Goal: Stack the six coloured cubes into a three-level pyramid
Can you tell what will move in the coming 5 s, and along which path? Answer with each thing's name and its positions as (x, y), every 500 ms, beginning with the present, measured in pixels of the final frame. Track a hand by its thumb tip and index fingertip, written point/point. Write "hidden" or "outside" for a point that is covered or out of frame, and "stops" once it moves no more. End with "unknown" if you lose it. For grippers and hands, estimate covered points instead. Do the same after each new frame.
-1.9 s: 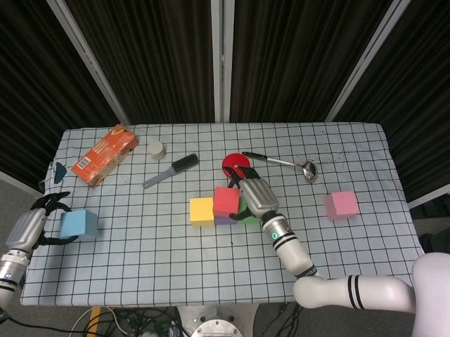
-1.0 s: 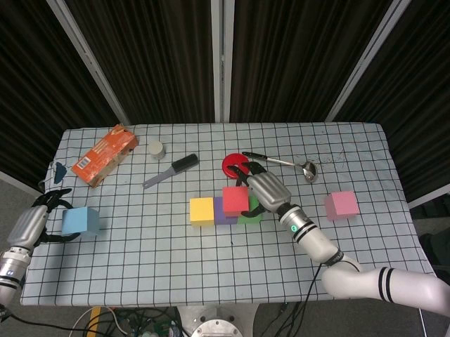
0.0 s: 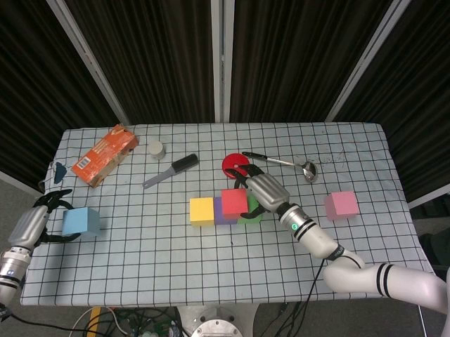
light blue cube: (81, 223) (82, 224) (82, 225) (82, 225) (82, 225) (81, 225) (84, 221) (108, 211) (149, 202) (180, 202) (194, 203)
left robot hand: (80, 234)/(74, 209) (82, 234)/(75, 209) (81, 235)/(75, 210) (81, 235)/(75, 210) (81, 235)/(75, 210) (80, 235)/(74, 210) (83, 232)/(76, 206) (107, 224)/(101, 196) (149, 215)/(143, 187) (181, 213)/(174, 186) (196, 213)/(188, 187)
right robot hand: (240, 215)/(236, 188) (240, 215)/(236, 188) (240, 215)/(236, 188) (241, 215)/(237, 188) (242, 215)/(238, 188) (241, 216)/(235, 188) (247, 211)/(237, 167) (278, 195)/(280, 139) (309, 188)/(323, 126) (318, 192)/(334, 130) (323, 194)/(340, 133)

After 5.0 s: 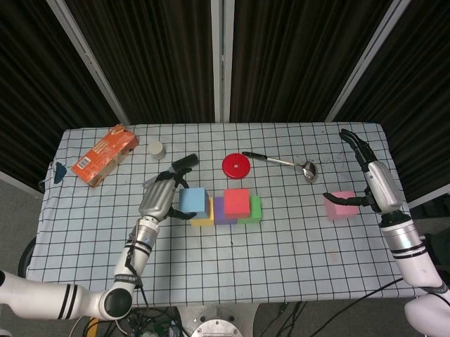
light blue cube: (194, 203) (203, 204) (203, 201) (204, 204) stops
left robot hand: (196, 213)/(188, 187) (205, 214)/(198, 188) (207, 212)/(198, 186) (208, 214)/(199, 188) (209, 213)/(202, 182) (188, 214)/(179, 173) (123, 214)/(108, 167) (78, 226)/(63, 180) (77, 233)/(64, 187) (78, 236)/(66, 190) (79, 235)/(67, 190)
right robot hand: (323, 194)/(340, 133) (328, 194)/(346, 135) (331, 194)/(349, 135) (332, 195)/(349, 135) (331, 196)/(349, 137) (313, 199)/(322, 140) (269, 205)/(265, 150) (220, 221)/(207, 171) (210, 221)/(195, 173) (209, 218)/(204, 190) (210, 218)/(203, 190)

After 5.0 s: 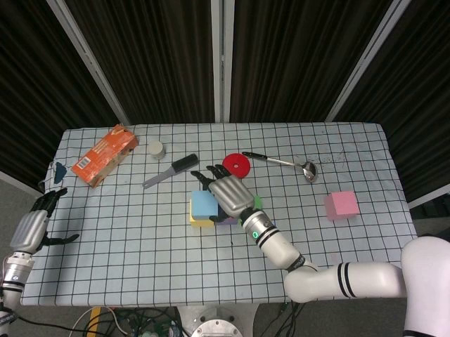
left robot hand: (79, 235)/(67, 190) (81, 234)/(70, 189) (82, 234)/(71, 188) (84, 234)/(74, 188) (86, 234)/(76, 190) (87, 234)/(77, 190) (87, 234)/(78, 190) (88, 234)/(78, 190) (88, 234)/(78, 189) (90, 230)/(80, 183) (96, 226)/(86, 180)
right robot hand: (210, 218)/(203, 190) (214, 219)/(207, 192) (217, 216)/(210, 190) (217, 216)/(210, 190) (217, 214)/(211, 188) (218, 215)/(212, 189) (218, 215)/(212, 189) (219, 216)/(204, 181) (220, 218)/(200, 176) (242, 208)/(226, 160) (262, 206)/(252, 160)

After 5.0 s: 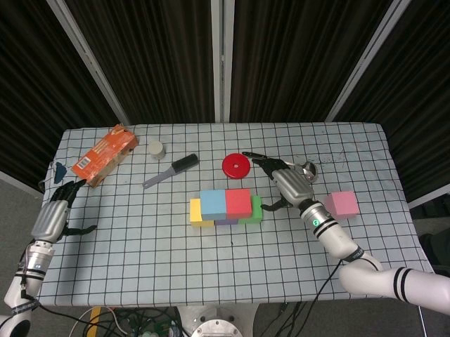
right robot hand: (262, 206)/(252, 160) (252, 211)/(242, 167) (252, 209)/(242, 166) (262, 208)/(254, 167) (266, 208)/(259, 168) (261, 206)/(252, 168) (259, 208)/(250, 170) (278, 202)/(269, 161) (322, 206)/(313, 163) (344, 216)/(332, 174) (345, 222)/(333, 182)

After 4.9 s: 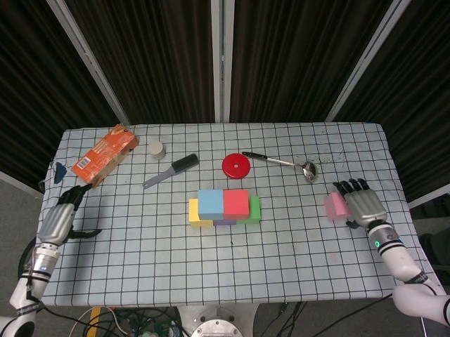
pink cube: (342, 206) (338, 203) (320, 182) (269, 185) (239, 197) (230, 196) (230, 196) (229, 196) stops
left robot hand: (101, 230)/(92, 185) (99, 230)/(89, 184) (90, 227)/(75, 181) (86, 227)/(70, 182) (82, 228)/(67, 183) (81, 229)/(64, 184) (80, 230)/(64, 185) stops
right robot hand: (347, 223)/(333, 183) (338, 215)/(329, 175) (321, 197)/(312, 147) (272, 199)/(257, 148) (242, 211)/(226, 161) (232, 211)/(216, 161) (230, 211)/(214, 161) (228, 212)/(213, 161) (226, 212)/(212, 161) (225, 212)/(211, 162) (223, 212)/(210, 164)

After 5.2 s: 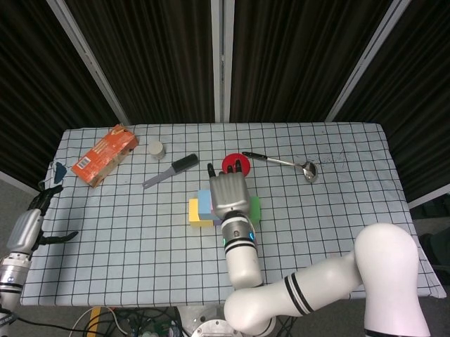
left robot hand: (77, 232)/(63, 187) (77, 232)/(62, 187) (76, 232)/(61, 187) (76, 233)/(61, 188) (77, 234)/(62, 189) (80, 235)/(66, 191) (84, 236)/(72, 192) (85, 236)/(73, 192) stops
right robot hand: (222, 213)/(209, 164) (221, 213)/(208, 164) (222, 213)/(209, 163) (223, 213)/(210, 163) (221, 214)/(209, 164) (221, 216)/(208, 164) (231, 212)/(221, 168) (233, 210)/(227, 176) stops

